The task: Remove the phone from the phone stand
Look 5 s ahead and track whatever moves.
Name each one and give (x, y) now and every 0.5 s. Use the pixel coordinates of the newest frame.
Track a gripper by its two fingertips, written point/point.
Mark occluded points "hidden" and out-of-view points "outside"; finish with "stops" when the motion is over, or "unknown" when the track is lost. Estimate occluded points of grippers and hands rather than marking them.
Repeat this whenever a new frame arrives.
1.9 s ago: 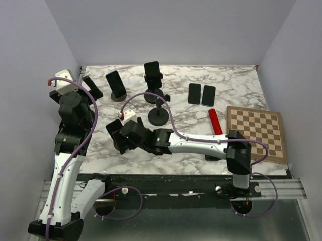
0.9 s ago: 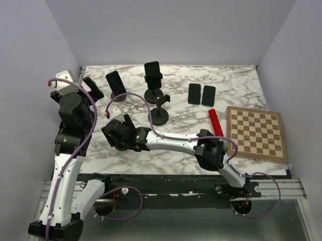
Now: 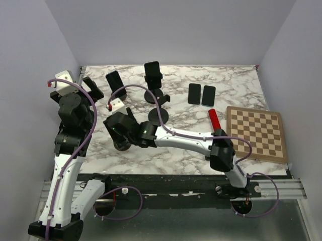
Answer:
black phone: (117, 128) (157, 92) (220, 72) (225, 90) (223, 92) (221, 94) stops
robot's left gripper: (73, 91)/(92, 82) (73, 91)/(92, 82) (77, 91)/(96, 83) (83, 90)/(102, 83) (84, 90)/(103, 83) (84, 90)/(103, 83) (84, 90)/(103, 83) (86, 90)/(105, 83) (93, 92)/(108, 84) (99, 83)/(111, 78) (105, 79)/(111, 76)
robot's right gripper: (112, 130)/(125, 122) (151, 89)/(167, 86) (220, 67)/(233, 71) (221, 88)/(232, 90) (218, 92)/(230, 95) (216, 93)/(227, 96) (214, 93)/(227, 96) (215, 89)/(230, 92) (189, 80)/(206, 80) (183, 85)/(199, 85) (186, 87)/(202, 85)

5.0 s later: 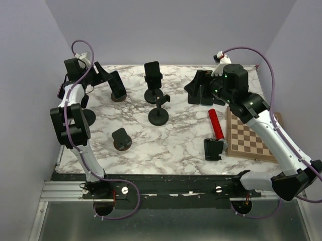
blue-edged phone: (116, 84) (117, 84) (118, 84) (119, 83) (114, 73) (130, 75) (138, 78) (141, 79) (142, 80) (145, 85) (162, 85)
robot's left gripper: (104, 79)/(112, 76) (109, 76)/(113, 75) (112, 77)/(114, 76) (116, 76)/(116, 76) (109, 67)/(109, 66) (118, 65)/(118, 65) (136, 76)/(136, 76) (136, 79)/(136, 79) (139, 82)/(139, 82) (139, 82)/(139, 83) (127, 78)/(137, 80)
robot's right gripper: (186, 87)/(202, 85) (185, 87)/(201, 86) (185, 88)/(201, 86) (185, 88)/(201, 86) (183, 88)/(199, 87) (149, 99)/(165, 92) (139, 100)/(156, 92) (143, 95)/(160, 85) (137, 92)/(153, 81) (138, 93)/(152, 82) (155, 93)/(170, 86)

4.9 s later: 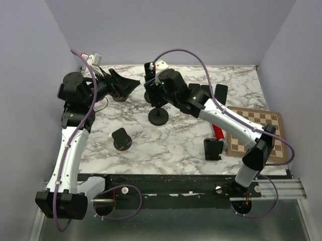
blue-edged phone: (152, 88) (224, 65) (242, 89) (238, 91) (234, 93) (232, 94) (231, 94) (231, 94) stops
robot's left gripper: (128, 79)/(139, 81) (125, 78)/(136, 78) (127, 79)/(137, 79) (128, 79)/(137, 79) (129, 79)/(138, 78) (129, 79)/(138, 78) (129, 79)/(138, 78) (131, 81)/(139, 79) (131, 83)/(139, 81) stops
robot's right gripper: (150, 95)/(164, 87) (219, 62)/(235, 65) (237, 85)/(249, 90) (230, 92)/(241, 97) (228, 94)/(239, 98) (225, 93)/(236, 96) (223, 92)/(236, 96) (224, 91)/(236, 96) (236, 93)/(242, 97) (236, 94)/(241, 97) (231, 85)/(244, 91)

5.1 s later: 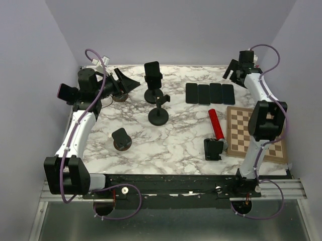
robot's left gripper: (131, 85)/(139, 83) (126, 84)/(134, 81) (125, 84)/(133, 80) (126, 84)/(133, 79) (127, 84)/(134, 79) (127, 84)/(134, 79) (127, 83)/(134, 80) (133, 86)/(137, 84) (140, 81)/(146, 81) (141, 79)/(147, 79) (145, 75)/(150, 76)
robot's right gripper: (226, 78)/(240, 85) (164, 71)/(179, 72) (144, 67)/(161, 67) (145, 70)/(162, 68) (143, 71)/(160, 69) (143, 71)/(159, 70) (145, 71)/(158, 70) stops

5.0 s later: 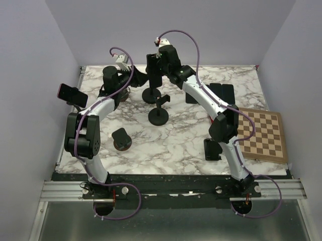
black phone: (155, 74) (154, 74) (151, 75) (153, 75) (155, 70) (175, 70) (178, 86) (178, 92) stops
robot's left gripper: (145, 75)/(150, 76) (148, 76)/(150, 76) (143, 79)/(145, 79) (145, 80)/(146, 80) (138, 75)/(139, 75) (143, 77)/(144, 77) (134, 77)/(144, 74) (123, 71)/(135, 70) (119, 73)/(132, 71) stops
robot's right gripper: (146, 70)/(159, 68) (146, 70)/(158, 67) (144, 73)/(154, 68) (146, 75)/(154, 71) (145, 67)/(154, 67) (173, 63)/(186, 65) (173, 85)/(185, 86) (173, 85)/(184, 86) (174, 90)/(185, 91) (174, 88)/(185, 89) (171, 87)/(185, 88)

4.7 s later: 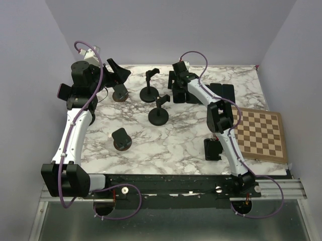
purple-edged phone: (72, 95) (72, 95) (72, 95) (72, 95) (72, 95) (72, 95) (73, 95) (80, 96) (101, 98) (122, 97) (123, 96)
black round-base phone stand: (81, 108) (81, 108) (81, 108) (81, 108) (81, 108) (81, 108) (81, 108) (86, 109) (104, 111) (125, 110) (126, 109)
robot's left gripper: (117, 73)/(129, 71) (117, 73)/(129, 71) (102, 77)/(115, 73) (81, 90)/(96, 84) (55, 105)/(71, 94) (55, 106)/(70, 96) (60, 92)/(67, 89) (71, 89)/(71, 89) (96, 93)/(96, 93) (120, 88)/(120, 88) (112, 85)/(122, 88)
robot's right gripper: (172, 87)/(185, 89) (171, 84)/(185, 86) (178, 81)/(194, 84) (177, 95)/(191, 96) (176, 92)/(189, 93) (176, 91)/(190, 91) (176, 91)/(190, 91) (176, 91)/(189, 91) (176, 90)/(190, 90) (165, 86)/(180, 82) (137, 94)/(151, 85)

